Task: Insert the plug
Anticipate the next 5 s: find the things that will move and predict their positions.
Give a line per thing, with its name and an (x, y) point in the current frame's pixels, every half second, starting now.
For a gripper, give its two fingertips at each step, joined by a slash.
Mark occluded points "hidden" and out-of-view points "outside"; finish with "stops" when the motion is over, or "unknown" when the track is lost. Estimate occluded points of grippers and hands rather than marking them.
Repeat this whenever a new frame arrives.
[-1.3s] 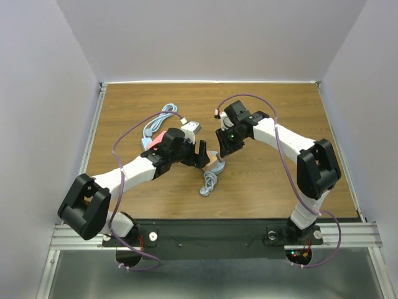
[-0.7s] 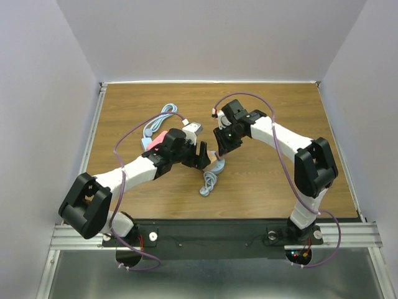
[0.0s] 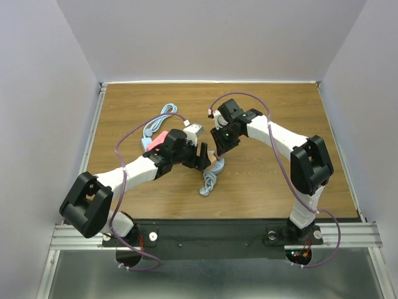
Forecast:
small pink plug: (219, 155) (217, 155) (216, 155) (216, 155) (216, 156) (216, 157) (216, 157) (217, 155) (219, 144) (219, 136) (218, 135)
orange cube adapter: (209, 160) (207, 160) (207, 160) (207, 160) (207, 160) (207, 160) (207, 160) (207, 159) (211, 150) (211, 145) (210, 146)
round blue socket with cord: (212, 171) (211, 170) (211, 170) (211, 170) (211, 170) (211, 170) (211, 170) (211, 169) (214, 160) (215, 154) (215, 154)
robot's left gripper: (197, 158)/(210, 163) (198, 160)/(210, 165) (198, 160)/(210, 165) (198, 160)/(210, 165) (198, 160)/(210, 165) (198, 160)/(210, 165) (198, 160)/(210, 165) (197, 161)/(209, 166) (203, 149)/(215, 153) (199, 140)/(216, 145) (173, 111)/(194, 114)
robot's right gripper: (217, 155)/(221, 152) (214, 153)/(218, 151) (212, 154)/(216, 151) (212, 155)/(216, 152) (211, 156)/(215, 153) (211, 158)/(215, 155) (210, 157)/(214, 154) (209, 155)/(219, 151) (221, 145)/(236, 141) (241, 142)/(260, 142) (250, 135)/(271, 136)

